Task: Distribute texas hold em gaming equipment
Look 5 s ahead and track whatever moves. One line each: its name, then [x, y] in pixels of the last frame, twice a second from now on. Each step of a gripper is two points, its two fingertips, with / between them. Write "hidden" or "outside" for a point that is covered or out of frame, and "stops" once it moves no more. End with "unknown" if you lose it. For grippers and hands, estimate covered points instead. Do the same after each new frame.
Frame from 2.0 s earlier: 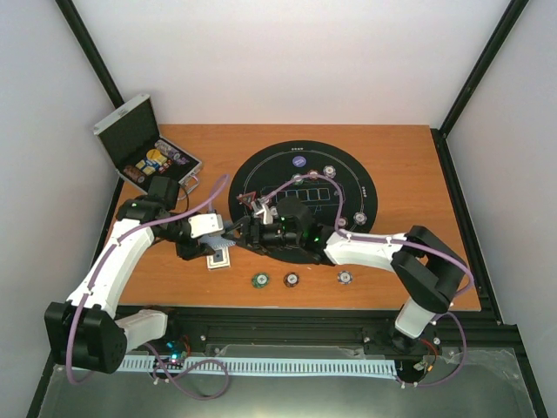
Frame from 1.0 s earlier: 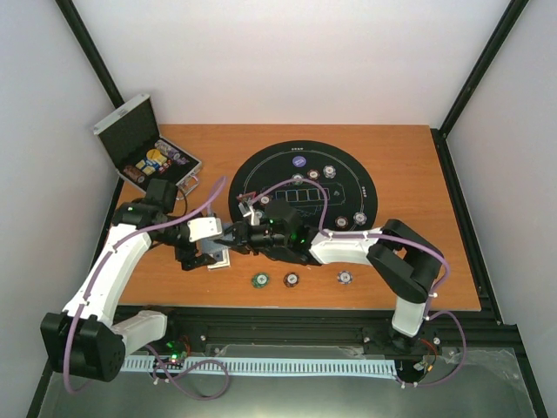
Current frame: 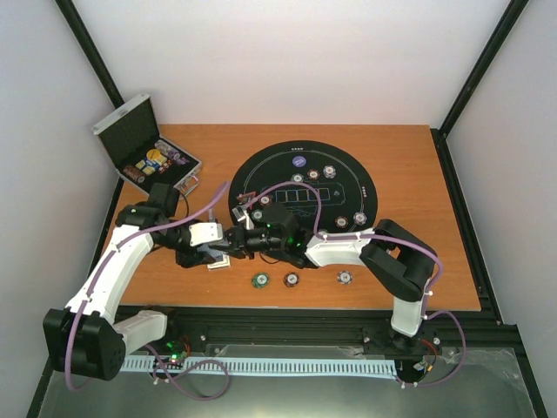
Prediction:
robot's left gripper: [213, 241]/[215, 261] [213, 239]/[215, 264] [215, 245]/[216, 278] [215, 243]/[217, 275] [215, 246]/[217, 269] [213, 247]/[215, 269] [211, 244]/[213, 267] [212, 245]/[214, 267] [211, 246]/[213, 269] stops
robot's right gripper: [209, 246]/[211, 247] [216, 254]/[219, 255] [218, 256]/[221, 258] [213, 257]/[215, 259] [211, 256]/[213, 258] [210, 256]/[212, 258] [209, 253]/[211, 255] [209, 253]/[217, 256] [212, 253]/[222, 256] [215, 252]/[225, 255] [222, 251]/[226, 252]

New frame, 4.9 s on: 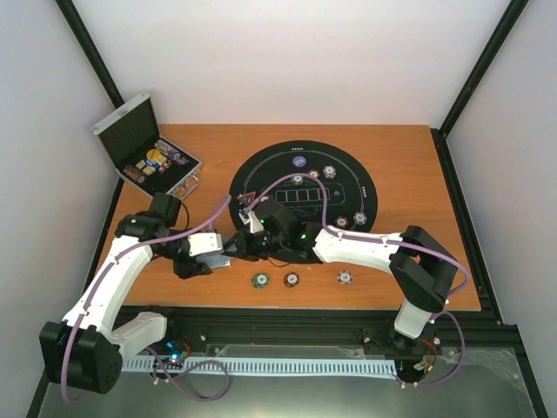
blue-backed playing card: [218, 250] [228, 243] [240, 217] [242, 188] [245, 193] stops
robot's right gripper: [221, 251]/[227, 252] [228, 247]/[229, 247] [247, 223]/[247, 223] [241, 189]/[242, 189] [248, 189]/[259, 193] [256, 194]/[269, 200] [228, 251]/[240, 256] [212, 255]/[223, 261] [203, 256]/[212, 262] [212, 253]/[219, 257] [219, 250]/[222, 252]

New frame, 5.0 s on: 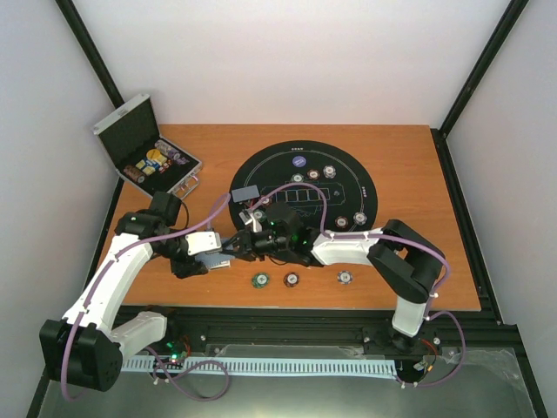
blue-backed playing card: [216, 251] [237, 234] [274, 182] [282, 174] [289, 167] [295, 161] stops
robot's right gripper: [220, 250]/[222, 252] [235, 239]/[236, 240] [286, 165]/[286, 166] [300, 157]/[301, 158] [302, 153]/[310, 160] [295, 161]/[305, 168] [246, 238]/[257, 242] [219, 252]/[229, 256] [209, 252]/[218, 256] [196, 252]/[204, 257] [207, 251]/[212, 255]

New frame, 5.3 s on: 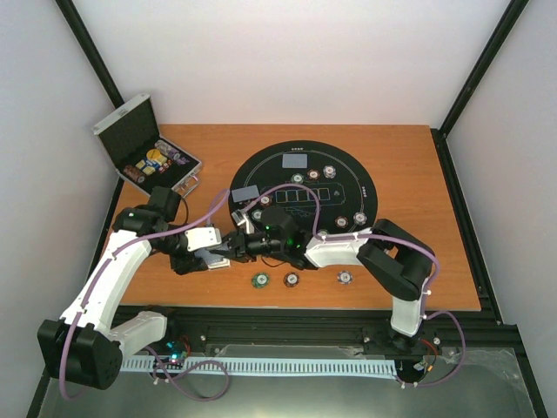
blue-backed playing card: [211, 251] [230, 239] [263, 225] [304, 216] [328, 219] [331, 220] [334, 222] stops
robot's right gripper: [211, 250]/[216, 252] [221, 246]/[223, 247] [246, 239]/[246, 239] [309, 219]/[310, 219] [328, 218]/[328, 219] [334, 219]/[339, 221] [347, 214]/[356, 219] [266, 229]/[280, 234] [217, 249]/[228, 254] [202, 251]/[212, 258] [205, 252]/[213, 257]

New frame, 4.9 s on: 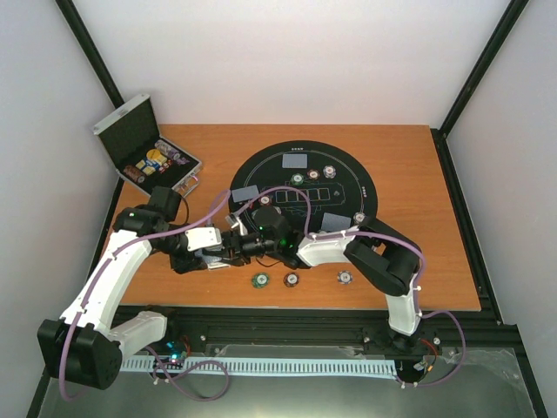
blue-backed playing card: [208, 253] [217, 247] [227, 239] [240, 211] [245, 197] stops
robot's right gripper: [204, 252]/[212, 258] [218, 248]/[223, 252] [230, 242]/[231, 243] [254, 200]/[254, 201] [249, 194]/[250, 194] [262, 193]/[272, 197] [238, 231]/[251, 236] [213, 257]/[224, 262] [197, 252]/[207, 258] [203, 252]/[209, 256] [211, 249]/[216, 252]

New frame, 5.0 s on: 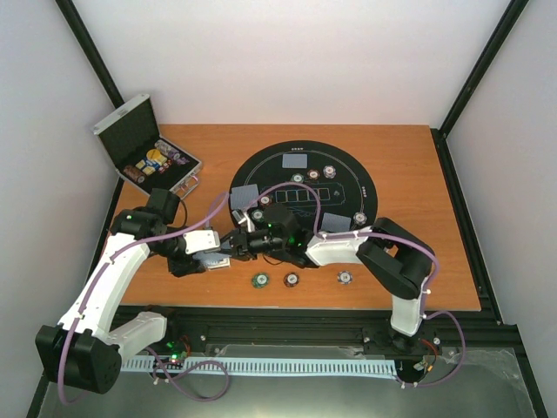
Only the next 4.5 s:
blue-backed playing card: [213, 250] [244, 218] [275, 185] [296, 165] stops
robot's right gripper: [212, 249]/[217, 251] [231, 244]/[232, 245] [279, 166]/[280, 166] [298, 165]/[301, 167] [306, 160]/[317, 167] [266, 221]/[282, 227] [225, 253]/[238, 257] [206, 254]/[219, 259] [196, 252]/[201, 255] [199, 252]/[201, 254]

